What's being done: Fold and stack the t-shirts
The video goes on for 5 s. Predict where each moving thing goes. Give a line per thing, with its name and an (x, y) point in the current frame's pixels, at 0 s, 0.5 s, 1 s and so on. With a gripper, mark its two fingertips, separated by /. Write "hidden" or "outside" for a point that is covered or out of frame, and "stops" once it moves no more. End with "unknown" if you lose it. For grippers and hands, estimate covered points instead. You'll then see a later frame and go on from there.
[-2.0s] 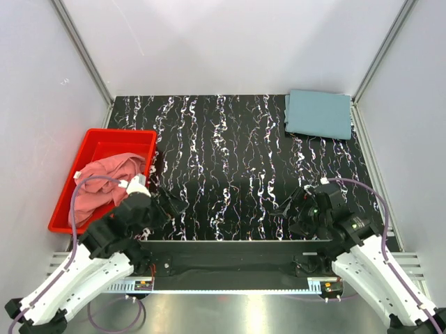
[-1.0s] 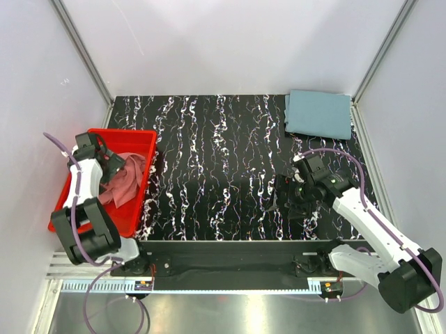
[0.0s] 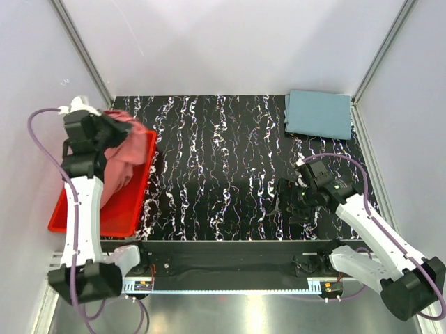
salmon pink t-shirt: (118, 157) (188, 138) (212, 180) (216, 194) (215, 194) (220, 193) (250, 186) (236, 196) stops
robot's left gripper: (131, 124)/(131, 124) (196, 100)/(196, 100) (226, 155)/(227, 155) (196, 186)/(214, 182) (185, 203)/(200, 204) (185, 201)/(202, 202) (190, 196)/(210, 198) (200, 185)/(219, 187) (217, 188)/(234, 195) (235, 197)/(251, 202) (240, 188)/(255, 191)
robot's right gripper: (268, 213)/(289, 221) (269, 209)/(290, 218) (268, 210)/(290, 216) (253, 205)/(272, 211) (242, 203)/(256, 207) (250, 204)/(250, 204) (267, 175)/(267, 175) (227, 190)/(234, 195) (261, 190)/(274, 195) (262, 207)/(275, 211) (262, 213)/(273, 216)

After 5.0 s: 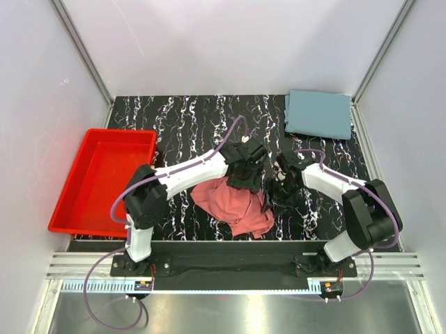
salmon pink t-shirt: (235, 199) (233, 200) (229, 187) (215, 165) (174, 158) (177, 153) (199, 153) (219, 155) (239, 158) (248, 159) (248, 159)
robot's left gripper: (240, 188)/(255, 191) (239, 186)/(239, 186) (182, 161)/(182, 161) (123, 142)/(123, 142) (66, 99)/(66, 99) (69, 65)/(69, 64) (13, 56)/(13, 56) (156, 83)/(156, 83) (276, 188)/(290, 196) (204, 163)/(218, 165) (173, 198)/(191, 194)
robot's right gripper: (262, 213)/(273, 216) (266, 214)/(267, 215) (278, 191)/(278, 191) (303, 146)/(303, 146) (276, 142)/(276, 142) (274, 135)/(274, 135) (248, 64)/(248, 64) (262, 53)/(262, 53) (286, 106)/(295, 110) (292, 150)/(305, 157) (278, 197)/(291, 203)

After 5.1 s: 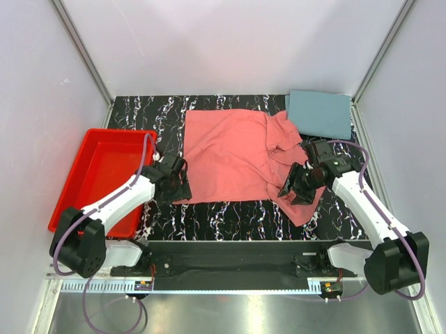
salmon pink t-shirt: (248, 159) (248, 159) (247, 160) (235, 168) (228, 161) (222, 154) (219, 152) (220, 153) (224, 157) stops
robot's left gripper: (170, 203)/(188, 198) (171, 203)/(183, 199) (172, 190)/(172, 190) (154, 159)/(154, 159) (157, 166)/(157, 166) (155, 165)/(155, 165) (163, 168)/(163, 168) (165, 170)/(165, 170) (166, 174)/(166, 174) stops
robot's right gripper: (279, 196)/(291, 203) (279, 196)/(291, 203) (284, 201)/(298, 209) (278, 207)/(291, 215) (265, 194)/(278, 200) (251, 161)/(266, 166) (264, 190)/(277, 196) (277, 194)/(277, 194) (252, 177)/(263, 179) (266, 191)/(274, 192) (270, 193)/(276, 196)

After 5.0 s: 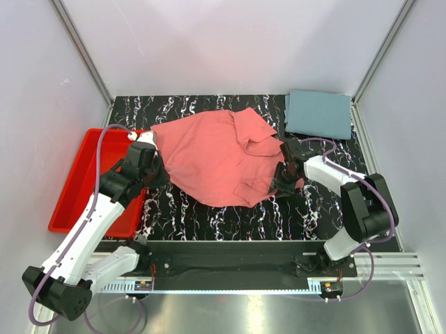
salmon pink t-shirt: (222, 157) (223, 157) (223, 158) (225, 157) (239, 143) (256, 134) (259, 168) (258, 209) (263, 158) (248, 134) (251, 192)
robot's left gripper: (168, 176)/(168, 176) (168, 176)/(168, 176) (168, 177)/(168, 177) (168, 177)/(168, 177) (163, 149)/(163, 149) (144, 130)/(144, 130) (60, 110)/(60, 110) (102, 70)/(102, 70) (113, 87)/(113, 87) (113, 87)/(113, 87) (23, 123)/(23, 123)
robot's right gripper: (269, 193)/(276, 196) (274, 193)/(274, 193) (277, 185)/(277, 185) (276, 198)/(276, 198) (333, 112)/(333, 112) (414, 64)/(414, 64) outside outside (439, 73)/(439, 73) (431, 64)/(431, 64) outside

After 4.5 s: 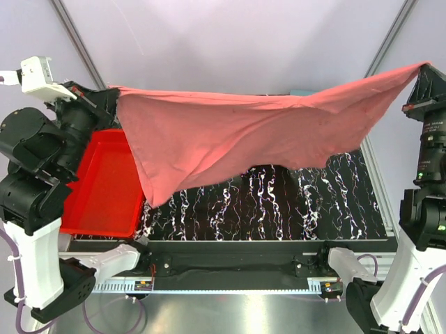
salmon pink t-shirt: (247, 135) (252, 196) (252, 224) (253, 209) (262, 202) (259, 188) (259, 183) (262, 167) (263, 159) stops
robot's left gripper: (114, 87)/(114, 87) (10, 129)/(10, 129) (94, 76)/(94, 76) (215, 129)/(215, 129) (217, 111)/(217, 111) (211, 102)/(211, 102) (211, 98)/(211, 98) (207, 89)/(208, 89) (185, 103)/(197, 98) (169, 158)/(176, 156) (165, 178)/(171, 175)
robot's right gripper: (431, 63)/(431, 63) outside (440, 113)/(440, 113) (360, 148)/(360, 148) (349, 139)/(349, 139) (353, 114)/(353, 114) (345, 107)/(345, 107) (337, 78)/(337, 78) (323, 97)/(336, 107) (277, 152)/(292, 158) (284, 165)/(298, 172)

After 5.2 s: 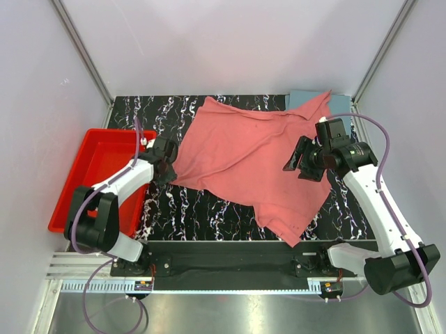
salmon pink t-shirt: (263, 159) (263, 159) (263, 159) (263, 159) (263, 159) (265, 158) (258, 148) (254, 145) stops
robot's left gripper: (164, 182)/(170, 180) (164, 183)/(169, 181) (164, 177)/(170, 174) (164, 179)/(171, 176) (166, 179)/(167, 178) (164, 155)/(164, 155) (162, 148)/(162, 148) (162, 146)/(162, 146) (163, 147)/(163, 147) (164, 149)/(164, 149) (164, 151)/(164, 151)
robot's right gripper: (285, 169)/(298, 176) (284, 171)/(298, 178) (283, 171)/(297, 178) (282, 170)/(295, 177) (282, 172)/(295, 179) (279, 192)/(288, 196) (251, 165)/(260, 169) (263, 175)/(277, 179) (272, 207)/(281, 212) (274, 201)/(280, 205) (279, 203)/(279, 203)

